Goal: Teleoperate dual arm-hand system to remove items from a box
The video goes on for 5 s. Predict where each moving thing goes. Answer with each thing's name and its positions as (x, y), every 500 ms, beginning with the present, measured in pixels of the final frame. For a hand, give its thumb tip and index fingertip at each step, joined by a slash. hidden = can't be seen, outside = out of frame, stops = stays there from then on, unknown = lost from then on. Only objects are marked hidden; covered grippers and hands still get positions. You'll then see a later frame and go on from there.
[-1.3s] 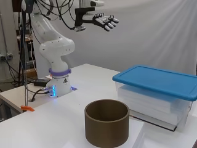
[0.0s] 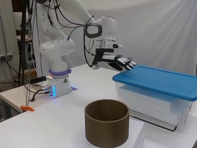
blue plastic lid: (163, 81) (163, 80) (173, 73) (173, 68) (142, 63) (105, 71) (97, 96) stops
five-fingered robot hand: (121, 69)/(135, 64) (120, 68)/(137, 65) (137, 52)/(157, 49) (149, 44)/(166, 41) (132, 39)/(142, 37) (102, 27)/(117, 24) (103, 28)/(123, 26) (122, 34)/(140, 34) (134, 48)/(150, 51) (145, 62)/(160, 68) (151, 71)/(166, 79)

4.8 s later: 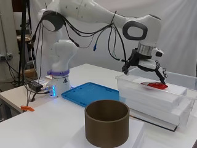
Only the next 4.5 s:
red and white snack packet: (155, 85) (155, 85) (155, 85) (152, 67) (150, 56) (124, 59) (94, 74) (101, 100) (109, 115) (109, 115)
five-fingered robot hand: (152, 70)/(166, 78) (150, 73)/(167, 80) (148, 74)/(165, 82) (148, 62)/(161, 68) (146, 49)/(158, 54) (120, 51)/(132, 54) (89, 65)/(104, 68) (97, 68)/(115, 71) (107, 32)/(128, 31) (85, 8)/(102, 7)

